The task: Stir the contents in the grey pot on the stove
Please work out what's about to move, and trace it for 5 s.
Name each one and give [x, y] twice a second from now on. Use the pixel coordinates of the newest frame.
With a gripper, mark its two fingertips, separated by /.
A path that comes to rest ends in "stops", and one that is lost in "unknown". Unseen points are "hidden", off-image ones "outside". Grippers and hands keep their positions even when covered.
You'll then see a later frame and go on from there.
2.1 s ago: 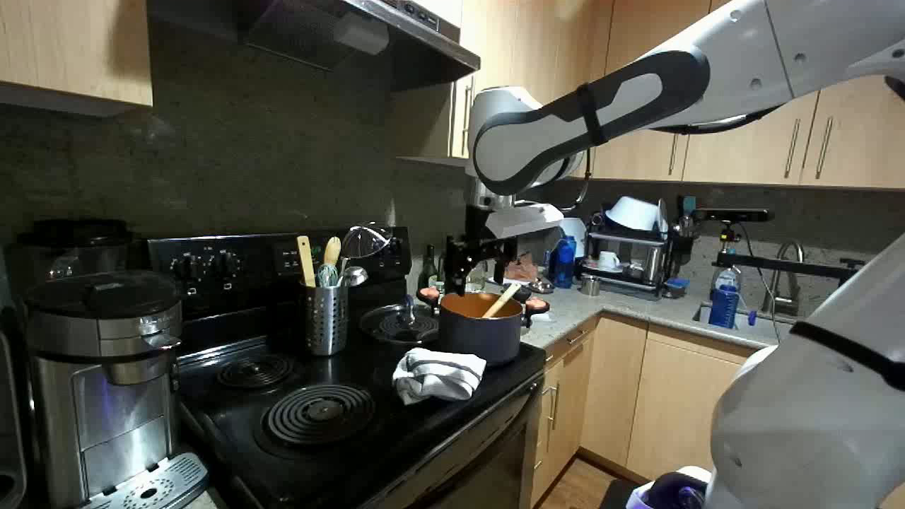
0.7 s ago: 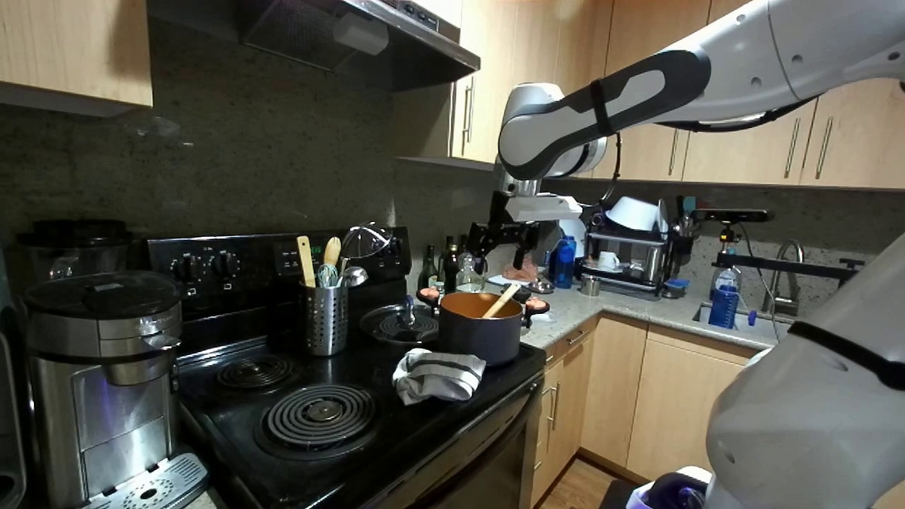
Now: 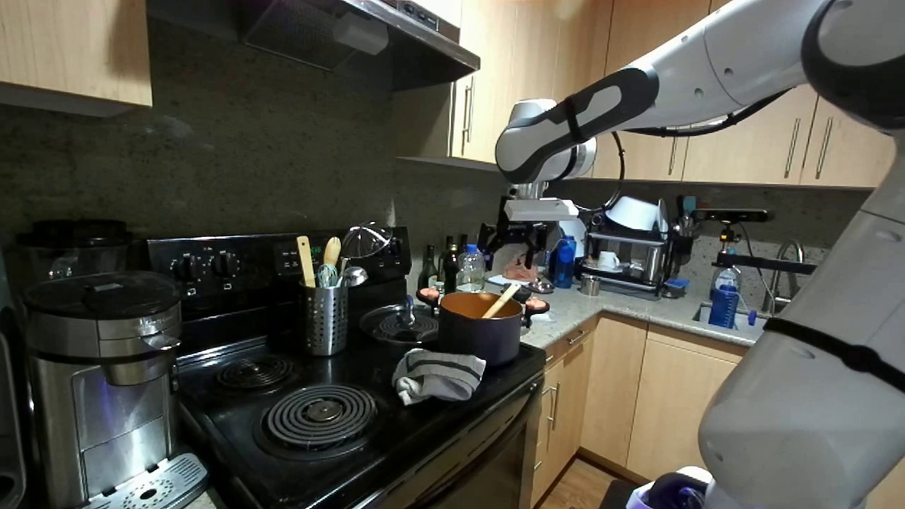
gripper: [525, 267]/[489, 268] [540, 270]/[506, 268] [521, 262]/[491, 265] [516, 263]/[487, 266] [523, 265]/[494, 268] [533, 279]/[504, 279] [530, 289]/[501, 285] [525, 294]/[497, 287] [518, 286]/[500, 281] [516, 291]/[496, 285] [517, 294]/[492, 286]

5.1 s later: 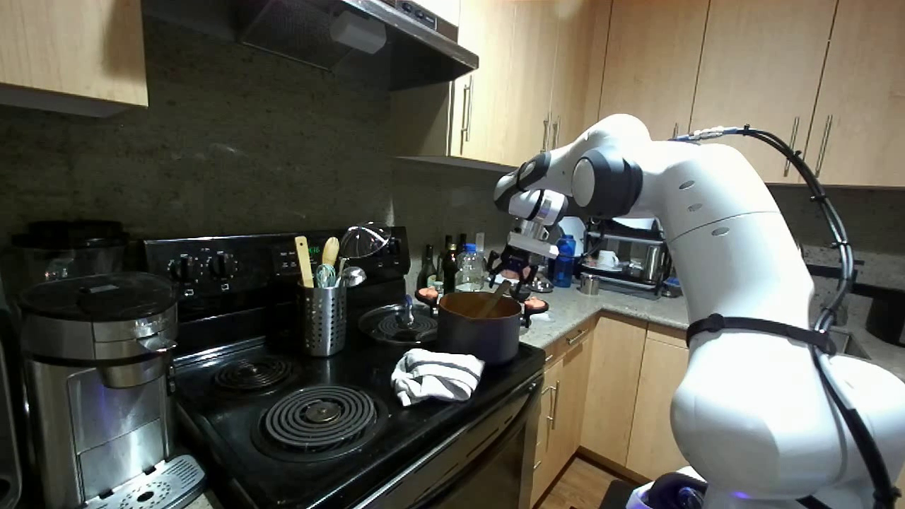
wooden spoon: [488, 310] [488, 307] [495, 308] [493, 303] [485, 283] [476, 279] [467, 281] [471, 282] [486, 278] [495, 276] [505, 273]
gripper: [516, 293]/[492, 287] [506, 290]/[498, 288] [502, 286]/[499, 285] [501, 274]/[497, 273] [496, 250]/[493, 249] [489, 238]/[486, 237] [478, 240]/[474, 238] [485, 242]/[482, 241] [500, 242]/[496, 241] [510, 242]/[507, 241] [516, 239]/[513, 238]

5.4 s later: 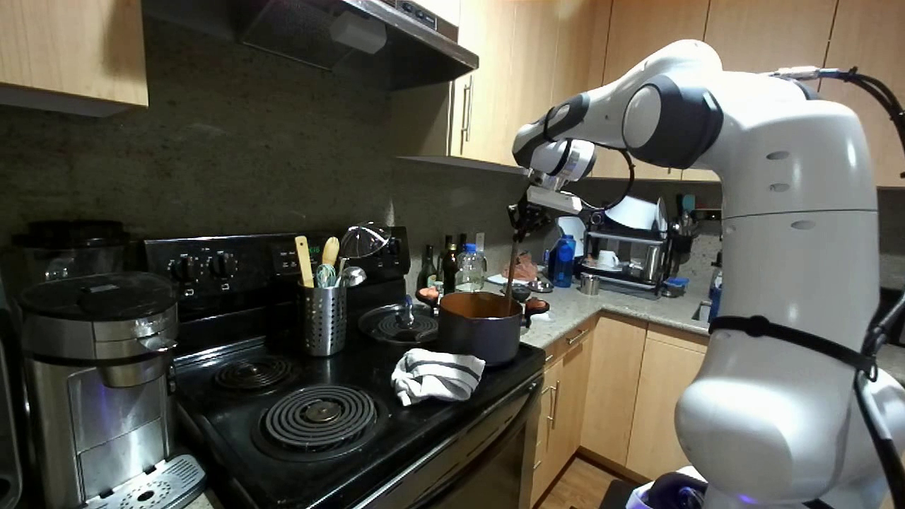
wooden spoon: [512, 271] [498, 271] [482, 272] [468, 276] [474, 276] [485, 275] [493, 274] [496, 275] [496, 278] [489, 280] [469, 280]
gripper: [520, 241]/[516, 240] [505, 242]/[502, 241] [489, 238]/[485, 238] [475, 241]/[472, 240] [473, 238]/[470, 238] [490, 239]/[486, 239] [506, 232]/[503, 232] [505, 237]/[501, 236] [506, 247]/[502, 246] [495, 245]/[491, 245] [474, 244]/[470, 244]

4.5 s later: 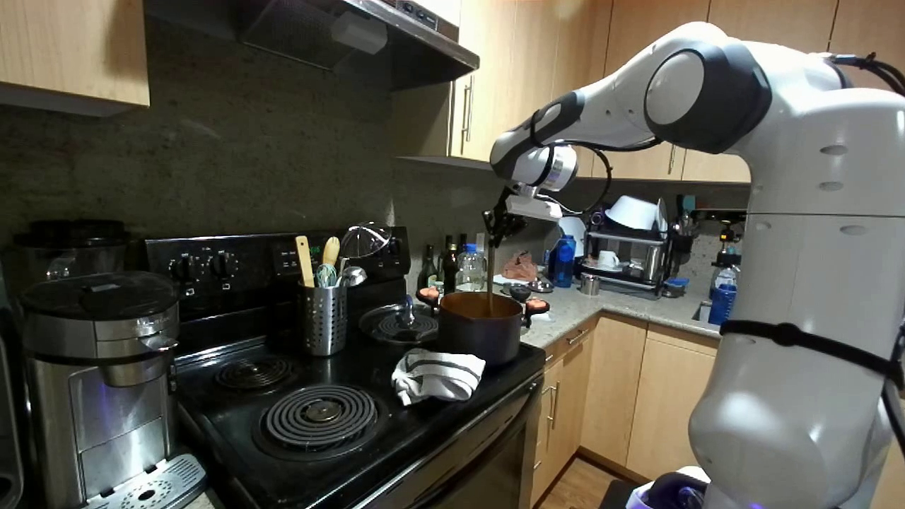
wooden spoon: [491, 280] [469, 280] [462, 280] [467, 278] [480, 275] [492, 274] [500, 278] [496, 281] [483, 283] [468, 283] [466, 282]
gripper: [496, 245]/[492, 245] [475, 245]/[471, 244] [469, 243]/[466, 242] [474, 239]/[471, 238] [491, 234]/[488, 234] [502, 233]/[498, 232] [508, 242]/[505, 241] [508, 247]/[505, 247] [488, 246]/[484, 246] [475, 246]/[471, 245] [468, 241]/[465, 241]

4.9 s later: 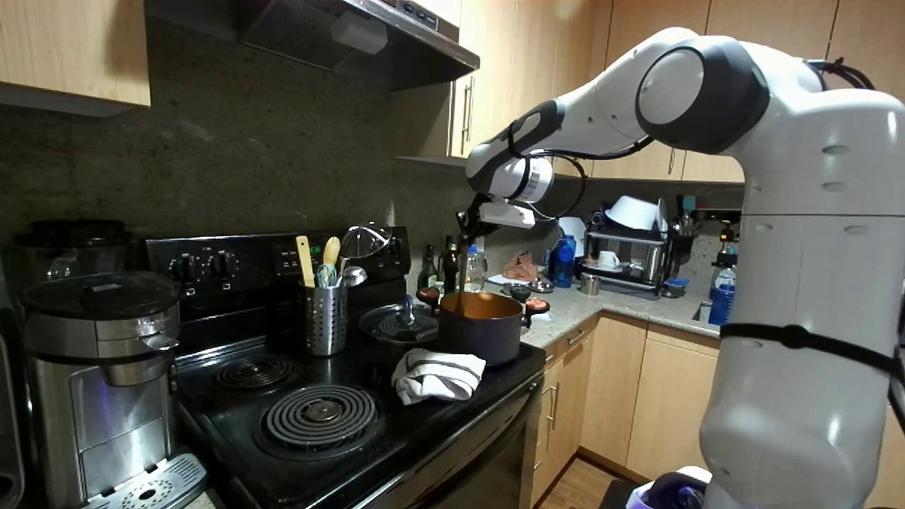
wooden spoon: [462, 283] [475, 281] [488, 280] [499, 280] [505, 286] [498, 287] [483, 287] [473, 288] [464, 289] [457, 290] [454, 292]
gripper: [469, 243]/[465, 243] [473, 237]/[469, 236] [497, 241]/[494, 240] [505, 241]/[501, 240] [508, 251]/[504, 252] [499, 254]/[496, 255] [482, 253]/[478, 253] [473, 258]/[469, 259] [462, 254]/[459, 255] [460, 255]/[456, 255] [455, 251]/[451, 251]

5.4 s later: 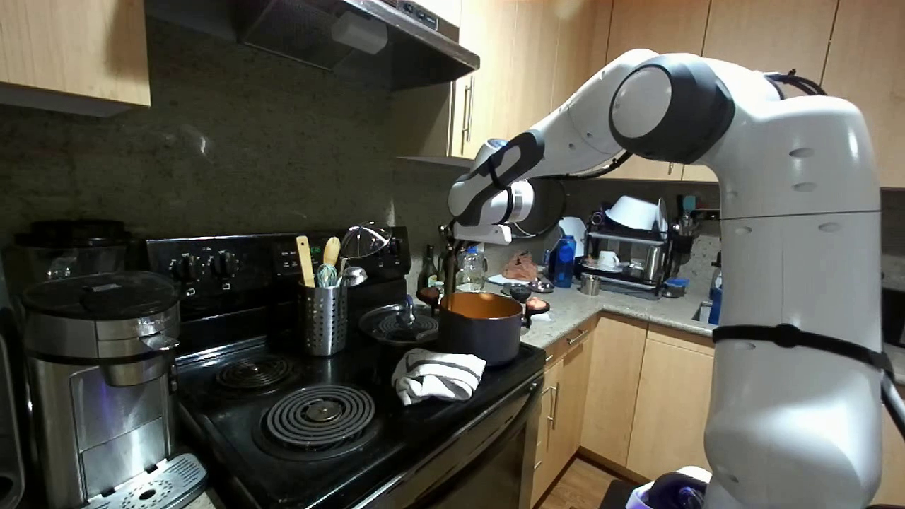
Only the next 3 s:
wooden spoon: [451, 293] [455, 298] [468, 302] [485, 304] [492, 307] [478, 307] [478, 307]
gripper: [456, 253]/[452, 253] [461, 257]/[457, 257] [472, 263]/[468, 263] [489, 271]/[485, 271] [498, 271]/[493, 270] [506, 268]/[485, 266] [508, 251]/[481, 247]

